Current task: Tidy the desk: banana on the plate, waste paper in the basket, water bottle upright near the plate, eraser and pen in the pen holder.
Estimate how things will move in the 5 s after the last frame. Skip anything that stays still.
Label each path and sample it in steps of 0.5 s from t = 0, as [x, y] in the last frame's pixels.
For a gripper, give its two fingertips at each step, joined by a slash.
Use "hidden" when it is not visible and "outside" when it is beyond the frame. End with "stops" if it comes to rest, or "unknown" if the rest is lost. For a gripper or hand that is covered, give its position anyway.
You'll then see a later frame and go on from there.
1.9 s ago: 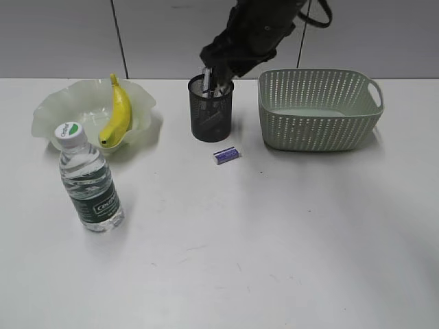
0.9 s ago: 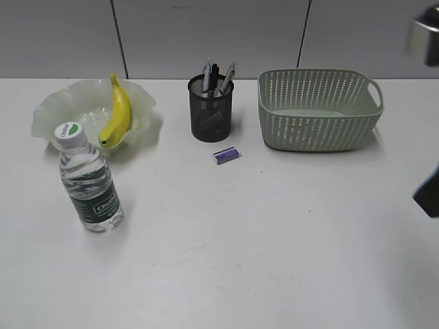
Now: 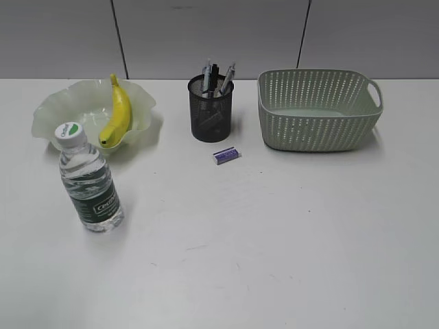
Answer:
purple and white eraser: [226, 156] [226, 156] [226, 156] [226, 156] [226, 156] hidden hidden [229, 152] [231, 129] [217, 71] [205, 56]
robot's left gripper: outside [66, 59]/[90, 69] [193, 82]/[212, 92] [215, 120]/[232, 134] [222, 138]/[238, 152] [224, 144]/[239, 157] [224, 150]/[239, 163] [227, 154]/[234, 160] [228, 132]/[235, 138] [224, 60]/[233, 66] [196, 57]/[205, 61]

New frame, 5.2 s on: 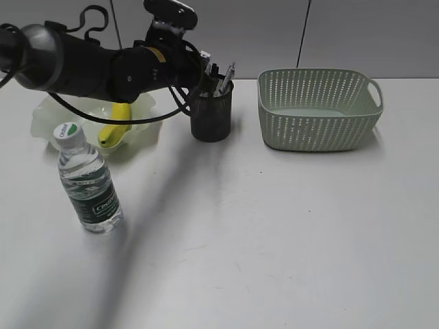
purple and white eraser: [202, 61] [207, 66] [209, 70] hidden hidden hidden hidden hidden hidden hidden hidden
robot's left gripper: [197, 61]/[206, 66] [205, 60]/[213, 65] [205, 69]/[214, 74] [198, 53]/[218, 62] outside/[176, 11] outside outside outside stops

